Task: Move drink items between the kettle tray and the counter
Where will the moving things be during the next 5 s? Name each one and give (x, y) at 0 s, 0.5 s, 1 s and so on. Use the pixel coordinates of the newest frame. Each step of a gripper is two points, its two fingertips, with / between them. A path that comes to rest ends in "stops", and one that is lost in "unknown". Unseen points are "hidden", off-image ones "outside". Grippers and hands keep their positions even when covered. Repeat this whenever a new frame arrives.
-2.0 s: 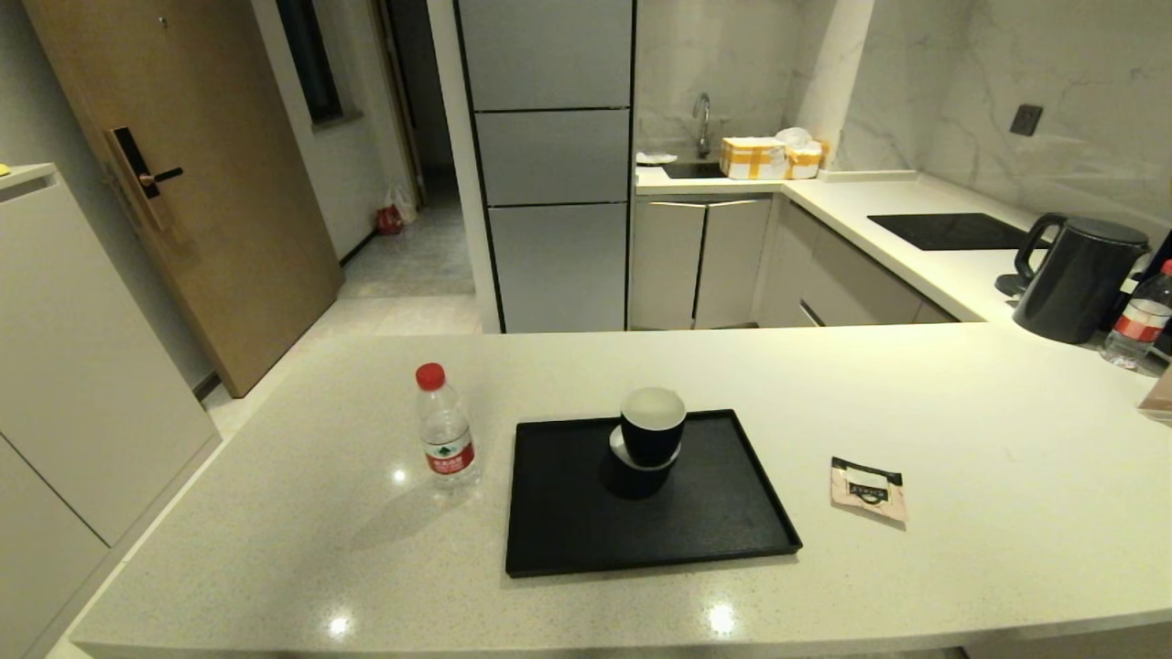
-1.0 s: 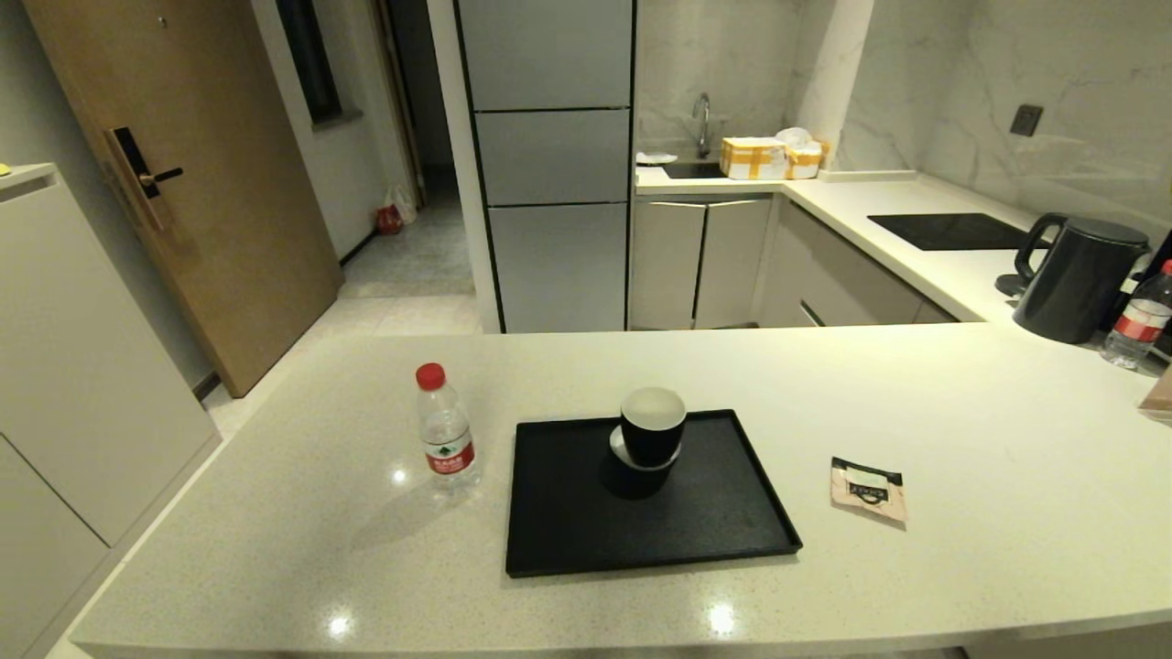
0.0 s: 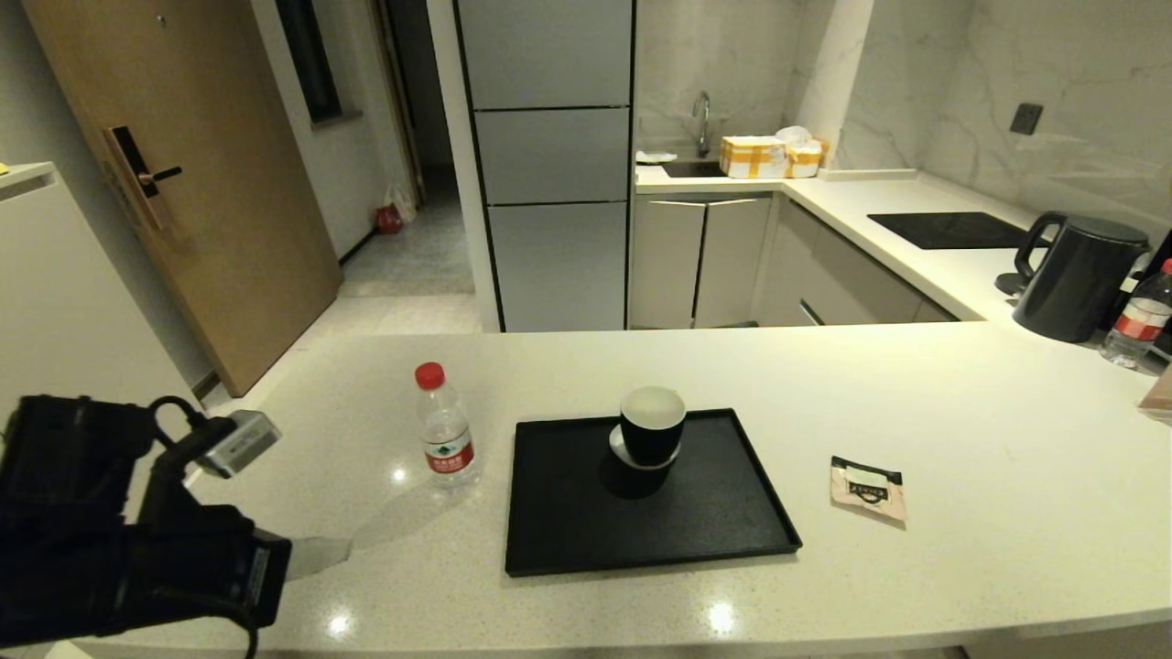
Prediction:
clear water bottle with red cap: (445, 428) (445, 428) (445, 428) (445, 428) (446, 429) (449, 436) (466, 452) (518, 480) (549, 486) (555, 480) (555, 465)
robot's left gripper: (342, 545)/(346, 547) (376, 473)/(419, 485) (402, 449)/(460, 469) (409, 425)/(473, 447) (423, 421)/(487, 442) (447, 421)/(481, 433) (451, 433)/(484, 442) (519, 468)/(555, 483) (551, 468)/(586, 487) (541, 460)/(576, 475) (545, 447)/(580, 461)

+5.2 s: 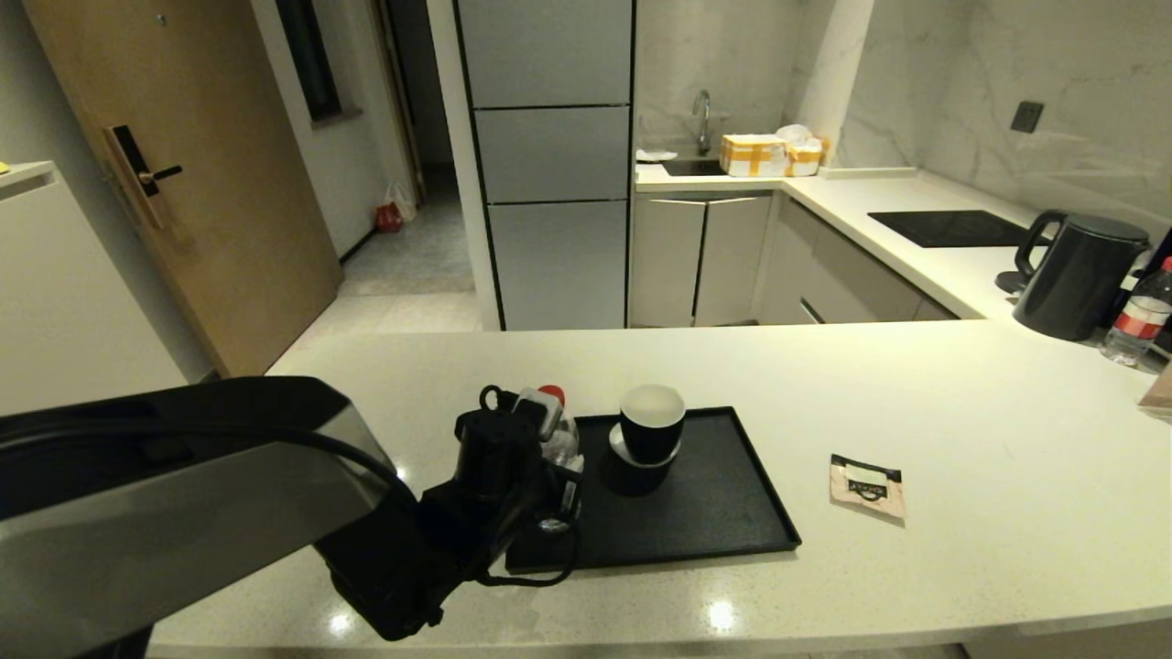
robot's left gripper: (546, 446)/(581, 459) (542, 457)/(576, 470) (530, 459)/(585, 482) (514, 470)/(581, 499) (485, 493)/(560, 531) (489, 495)/(555, 531) (398, 467)/(401, 468) outside outside outside outside

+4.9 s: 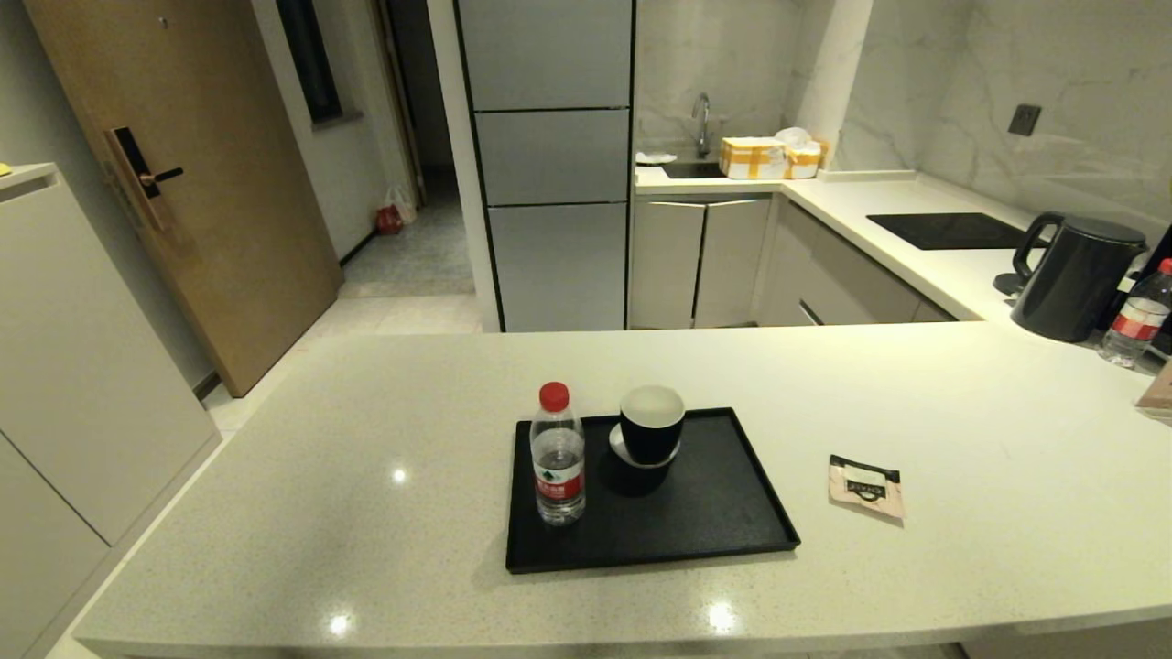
robot's right gripper: outside outside outside outside (1037, 561)/(1039, 562) (926, 519)/(929, 520) (900, 506)/(922, 518) (875, 488)/(931, 517) (857, 477)/(921, 512) (847, 468)/(911, 503) (848, 485)/(915, 518)

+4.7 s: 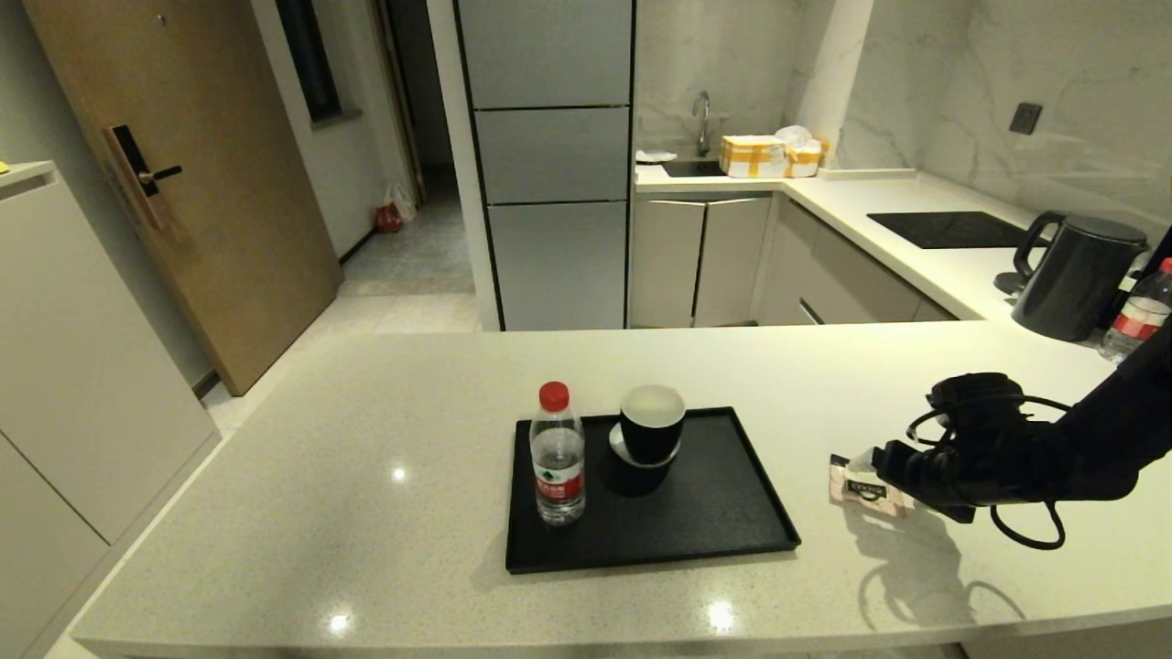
pink and black tea packet: (868, 491) (868, 490) (866, 487) (862, 484) (852, 478) (840, 469) (828, 461) (768, 452) (741, 487) (731, 488) (724, 485)
robot's right gripper: (846, 474)/(910, 508) (848, 485)/(916, 517) (839, 477)/(906, 509) (834, 478)/(894, 506) (853, 491)/(871, 499) (860, 495)/(865, 497) (843, 470)/(848, 472) (775, 458)/(781, 459) (744, 491)/(749, 492) (727, 497)/(732, 498) (731, 490)/(751, 492)

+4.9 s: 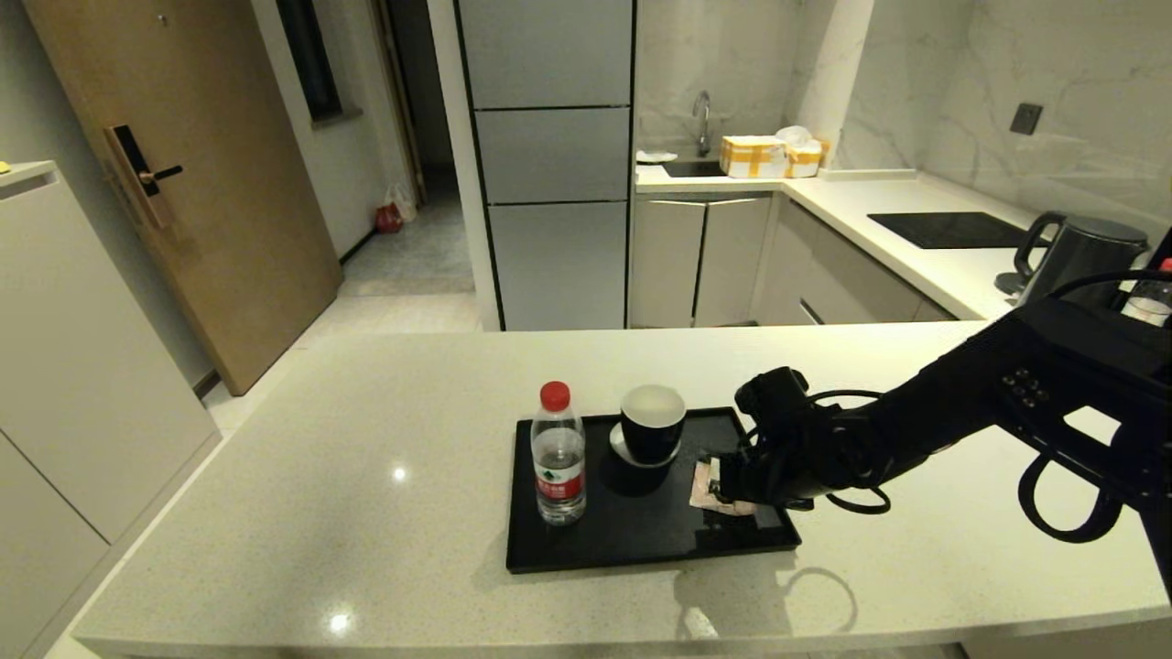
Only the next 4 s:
robot's right gripper: (735, 492)/(742, 493) (724, 489)/(769, 495) (750, 466)/(816, 476) (917, 455)/(920, 455) outside outside outside outside outside

